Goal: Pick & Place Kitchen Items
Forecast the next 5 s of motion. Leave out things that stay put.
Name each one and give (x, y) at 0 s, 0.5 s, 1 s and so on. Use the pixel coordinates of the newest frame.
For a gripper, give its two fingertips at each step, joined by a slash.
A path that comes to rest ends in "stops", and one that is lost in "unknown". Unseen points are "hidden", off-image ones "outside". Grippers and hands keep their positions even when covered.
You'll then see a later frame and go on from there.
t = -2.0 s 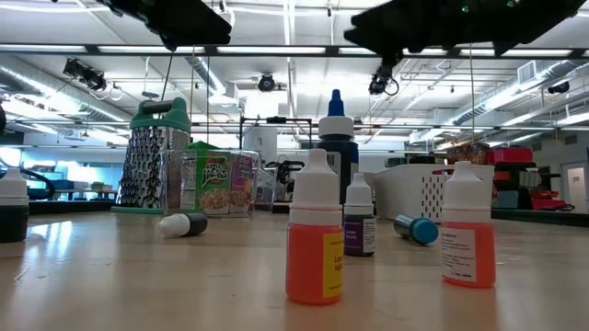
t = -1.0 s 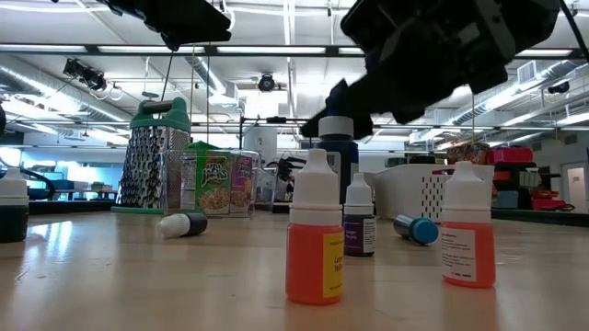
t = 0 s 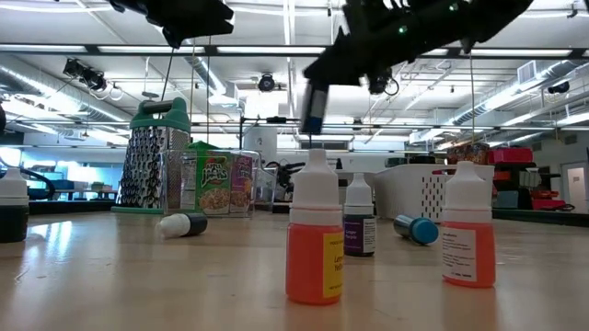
dark blue squeeze bottle: (316, 99) (348, 137) (358, 174) (356, 187) stops
robot's right gripper: (304, 77)/(310, 82) (344, 122)/(351, 123) (347, 163)/(355, 163) (348, 163)/(358, 163) (340, 106)/(350, 109) (338, 81)/(341, 91) (340, 79)/(342, 89) (343, 86)/(345, 95) stops

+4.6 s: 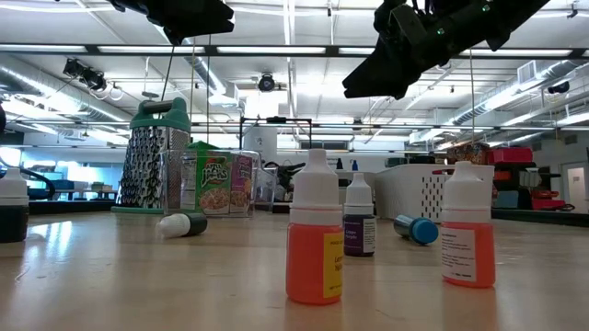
red squeeze bottle: hidden hidden hidden hidden hidden hidden hidden hidden hidden (409, 139) (324, 198)
robot's right gripper: (343, 86)/(345, 95) (344, 88)/(346, 97) (340, 54)/(339, 67) outside/(404, 20) outside outside outside outside outside (363, 78)/(363, 72) (319, 93)/(320, 93)

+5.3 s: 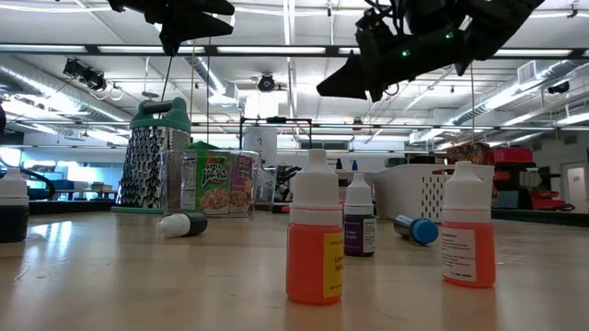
red squeeze bottle: (318, 210) (318, 210) (318, 210) (318, 210) (329, 165) (348, 92) (361, 48) (365, 48) (365, 48) (359, 50) (342, 58)
robot's left gripper: (232, 29)/(234, 11) (233, 27)/(235, 9) (233, 28)/(234, 9) (232, 30)/(234, 12) (232, 29)/(234, 11) (259, 4)/outside (302, 32)/(306, 17) (347, 37)/(349, 24) (347, 35)/(351, 20) (346, 27)/(353, 10) (341, 49)/(349, 37)
robot's right gripper: (317, 90)/(319, 93) (309, 109)/(313, 111) (311, 173)/(318, 171) (330, 219)/(337, 211) (327, 202)/(331, 200) (351, 56)/(352, 60) (362, 58)/(361, 64) (363, 63)/(362, 69) (363, 67)/(363, 72) (355, 68)/(356, 72) (339, 76)/(341, 80)

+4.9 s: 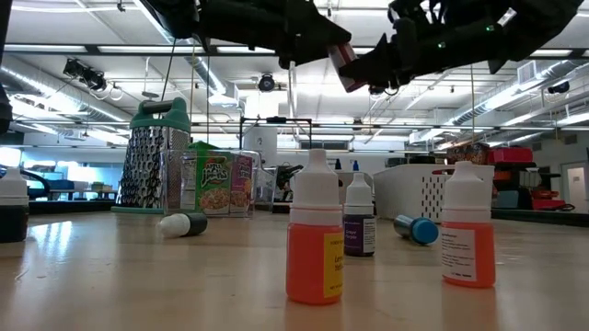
red squeeze bottle: (342, 57) (339, 62) (325, 106) hidden hidden hidden hidden hidden hidden hidden hidden
small teal bottle with blue cap: (416, 229) (416, 229) (416, 229) (416, 229) (416, 229) (416, 229) (416, 229) (416, 229) (415, 229) (410, 221) (398, 202)
robot's left gripper: (341, 49)/(350, 36) (342, 47)/(347, 40) (315, 84)/(323, 80) (324, 149)/(331, 146) (324, 167)/(334, 165) (321, 169)/(335, 166) (321, 122)/(331, 112) (271, 30)/(276, 20) (240, 11)/outside (241, 7)/outside (239, 13)/outside
robot's right gripper: (338, 73)/(340, 77) (340, 79)/(343, 83) (360, 109)/(372, 104) (360, 101)/(373, 95) (361, 105)/(373, 98) (361, 105)/(373, 98) (352, 100)/(360, 99) (397, 102)/(369, 118) (433, 193)/(381, 188) (430, 248)/(377, 236) (411, 236)/(392, 234)

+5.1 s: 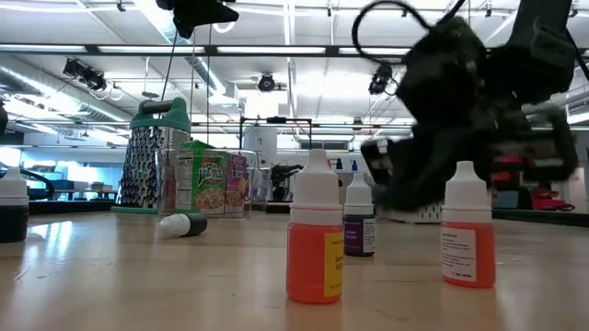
small teal bottle with blue cap: (396, 198) (350, 94) (340, 154) hidden hidden hidden hidden hidden hidden hidden hidden
robot's right gripper: (397, 209)/(383, 208) (346, 98)/(351, 97) (334, 159)/(338, 159) (329, 170)/(336, 167) (315, 157)/(325, 155) (304, 141)/(315, 141) (298, 129)/(310, 130) (296, 126)/(309, 130) (282, 120)/(289, 133) (302, 85)/(290, 106) (358, 87)/(327, 113)

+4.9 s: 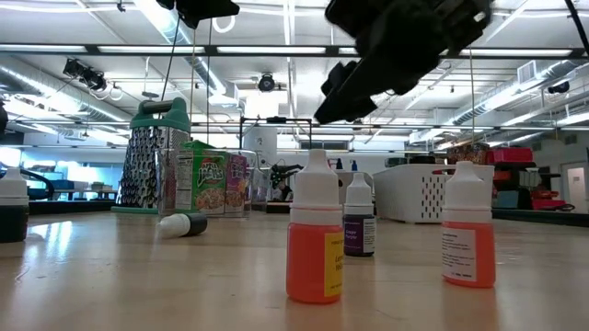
robot's left gripper: (239, 10)/outside (239, 10)/outside (238, 11)/outside (238, 11)/outside (238, 11)/outside (238, 12)/outside (238, 12)/outside (238, 12)/outside (238, 12)/outside (238, 12)/outside (229, 20)/(219, 3)
robot's right gripper: (343, 99)/(319, 121) (354, 134)/(317, 157) (365, 201)/(325, 215) (346, 205)/(329, 212) (259, 146)/(262, 149) (294, 122)/(298, 123) (316, 148)/(320, 149) (317, 165)/(321, 166) (318, 181)/(323, 181) (293, 150)/(299, 151) (273, 121)/(275, 122)

